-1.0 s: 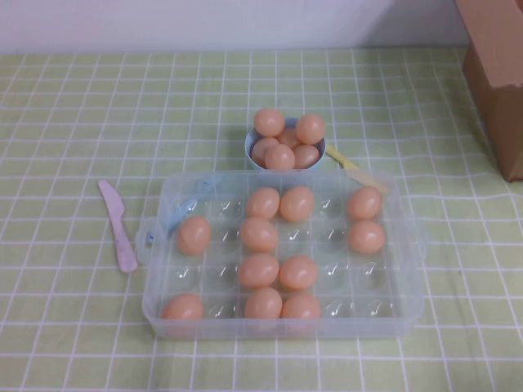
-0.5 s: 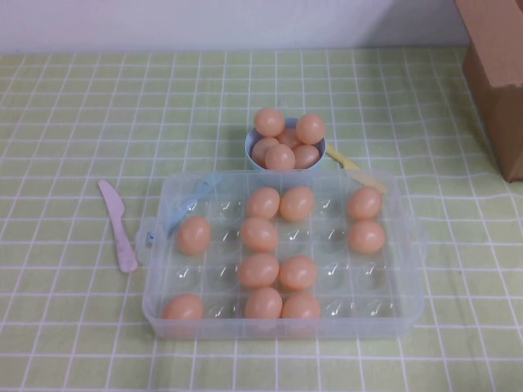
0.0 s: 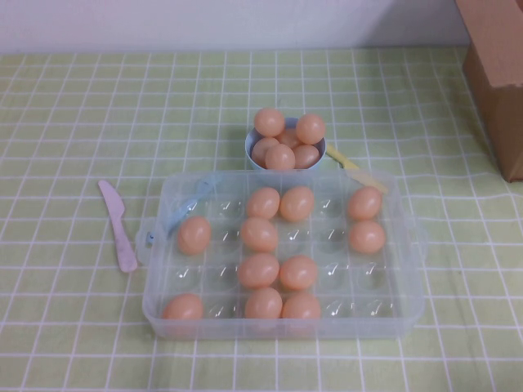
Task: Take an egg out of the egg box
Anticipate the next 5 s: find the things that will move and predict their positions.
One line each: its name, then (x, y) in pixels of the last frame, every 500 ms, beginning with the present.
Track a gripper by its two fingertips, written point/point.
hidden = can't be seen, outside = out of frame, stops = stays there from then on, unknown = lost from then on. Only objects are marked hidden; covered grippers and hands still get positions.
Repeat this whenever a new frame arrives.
brown egg: (194, 235) (194, 235) (194, 235) (194, 235) (194, 235) (194, 235) (194, 235) (194, 235) (194, 237) (197, 217) hidden
robot's left gripper: outside outside outside (45, 347)/(45, 347) (121, 253)/(121, 253) (208, 221)/(230, 242) (197, 224)/(226, 254) (186, 217)/(215, 245) (180, 227)/(209, 253) (189, 212)/(206, 227) (222, 113)/(242, 129)

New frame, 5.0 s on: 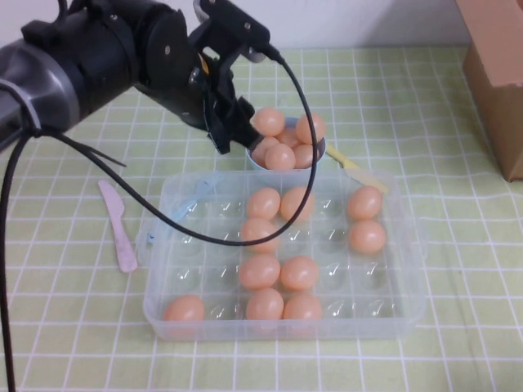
brown egg: hidden (260, 89) (273, 102) (281, 114) (282, 121) (282, 126) stops
robot's left gripper: (222, 113)/(242, 129) (231, 99)/(254, 104) (267, 105)/(289, 111) (272, 118)/(293, 123) (271, 121)/(294, 127) (269, 121)/(296, 128) (251, 74)/(280, 88) (130, 127)/(130, 127) (45, 220)/(45, 220) (38, 284)/(39, 284) outside

